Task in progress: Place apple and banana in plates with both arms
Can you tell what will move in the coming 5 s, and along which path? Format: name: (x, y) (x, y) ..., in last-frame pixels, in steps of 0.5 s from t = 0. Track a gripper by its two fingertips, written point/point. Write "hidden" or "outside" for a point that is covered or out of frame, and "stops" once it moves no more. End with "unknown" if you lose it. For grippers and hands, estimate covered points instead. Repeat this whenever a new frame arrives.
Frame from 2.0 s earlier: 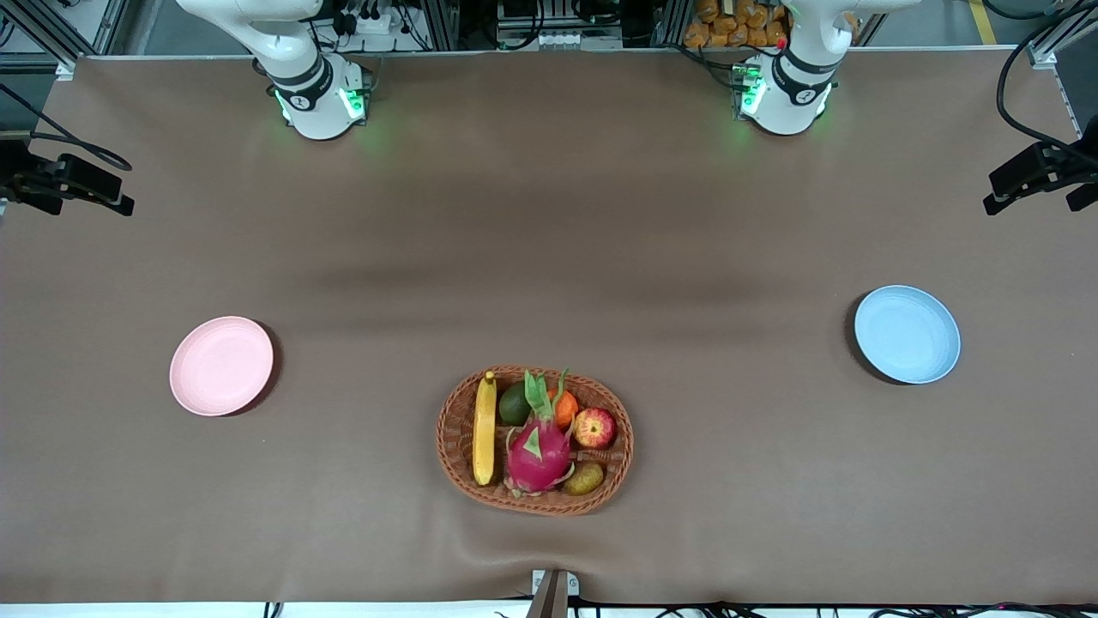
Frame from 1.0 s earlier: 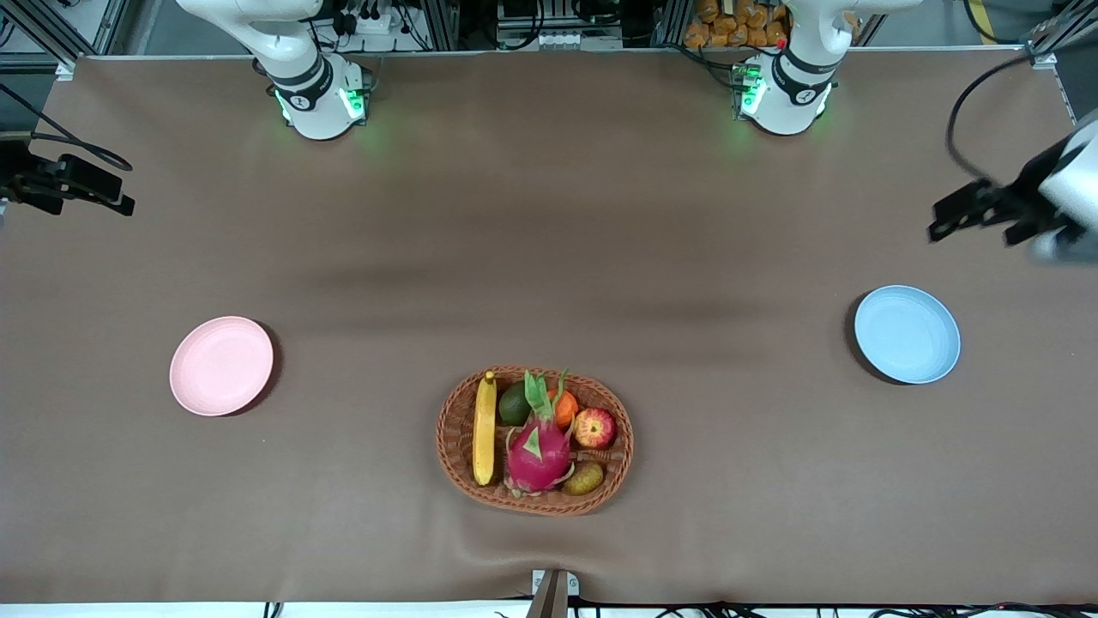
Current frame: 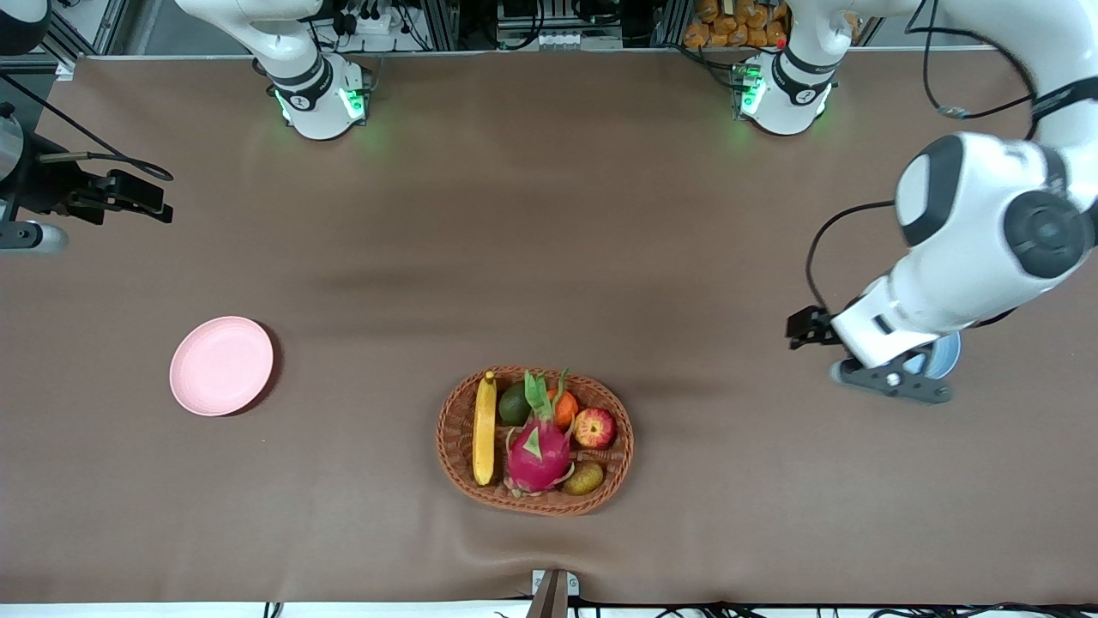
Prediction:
red apple: (594, 427) (594, 427) (594, 427) (594, 427) (594, 427) (594, 427) (593, 427) (592, 427) (591, 427) (616, 421) (655, 412)
robot's left gripper: (793, 345)/(854, 359) (724, 380)/(776, 407) (649, 391)/(692, 424) (621, 402)/(659, 440) (590, 409)/(626, 446) (581, 404)/(613, 443) (580, 402)/(612, 441) (580, 403)/(612, 441) (578, 404)/(607, 440) (581, 411)/(604, 439) (582, 416)/(606, 445)
robot's right gripper: (106, 218)/(169, 216) (117, 219)/(179, 216) (125, 230)/(187, 227) (148, 258)/(207, 255) (175, 271)/(231, 266) (192, 273)/(247, 266) (196, 272)/(251, 266) (197, 273)/(252, 265) (199, 272)/(254, 265) (249, 282)/(305, 268) (255, 285)/(312, 270)

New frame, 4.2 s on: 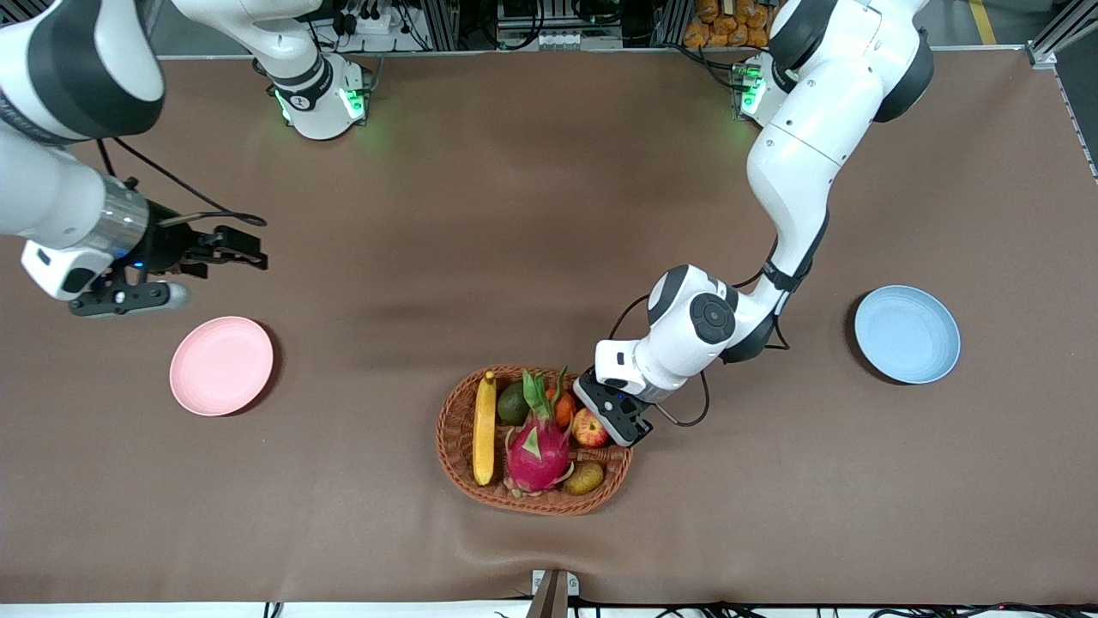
red apple: (590, 427) (629, 418) (668, 409) (708, 399) (747, 390) (786, 381) (826, 370) (870, 349) (911, 335) stops
robot's left gripper: (579, 406)/(606, 439) (582, 414)/(606, 443) (580, 413)/(604, 442) (600, 404)/(625, 434) (653, 398)/(681, 427) (744, 382)/(777, 407) (819, 357)/(854, 376) (867, 339)/(903, 355) (912, 322)/(949, 336) (903, 323)/(938, 337) (896, 318)/(941, 336)
robot's right gripper: (210, 272)/(266, 263) (255, 285)/(312, 270) (255, 285)/(312, 270) (255, 285)/(312, 270) (258, 286)/(315, 271) (258, 286)/(315, 271) (331, 345)/(385, 326) (351, 366)/(405, 345) (441, 380)/(490, 364) (465, 372)/(513, 362) (464, 390)/(511, 377)

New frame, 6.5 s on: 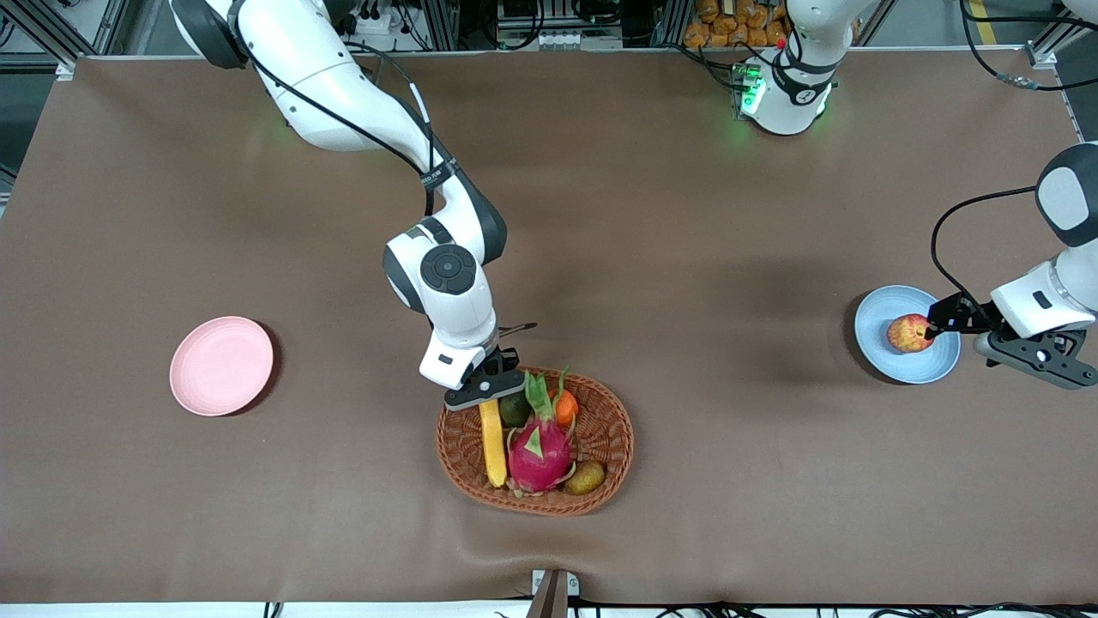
yellow banana: (491, 433) (480, 432) (458, 427) (389, 431) (278, 419) (225, 392) (225, 378) (225, 364) stops
robot's left gripper: (930, 336)/(988, 360) (904, 317)/(963, 340) (900, 292)/(967, 313) (949, 280)/(1018, 294) (994, 212)/(1066, 213) (993, 189)/(1067, 187) (967, 199)/(1040, 197) stops
robot's right gripper: (480, 392)/(490, 389) (463, 394)/(474, 391) (449, 387)/(460, 385) (389, 395)/(401, 394) (237, 387)/(249, 387) (198, 358)/(209, 358) (194, 339)/(204, 340) (190, 331)/(216, 335) (174, 330)/(224, 336) (153, 300)/(208, 304) (126, 216)/(190, 215)

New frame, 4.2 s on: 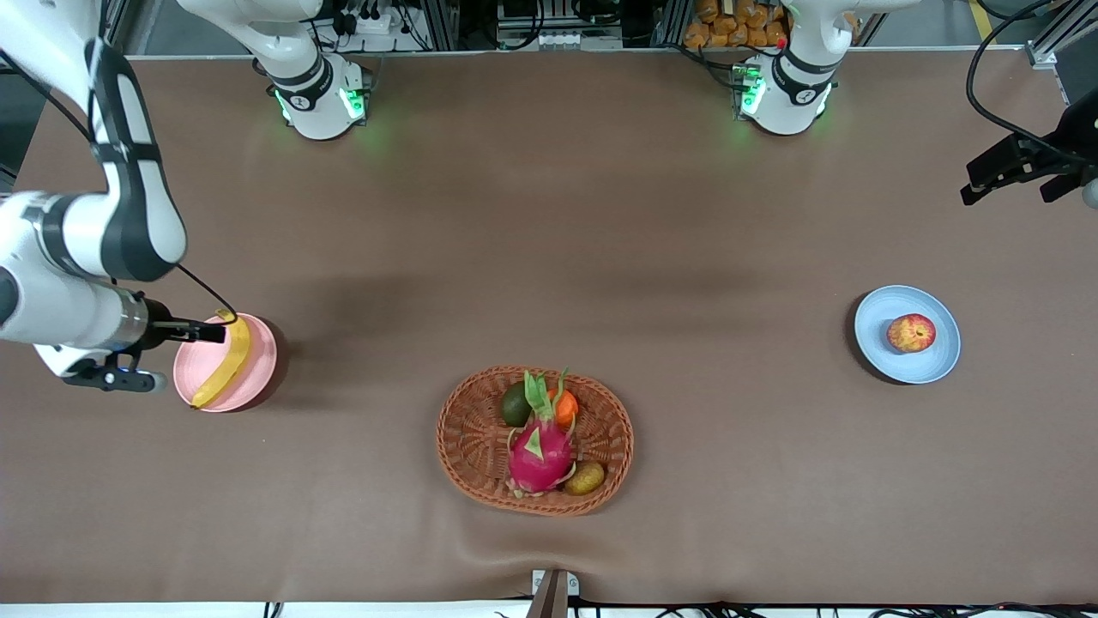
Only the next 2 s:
robot's right gripper: (167, 331)/(219, 336) (151, 268)/(210, 270) (89, 201)/(154, 203) (48, 196)/(114, 200) (49, 201)/(116, 204)

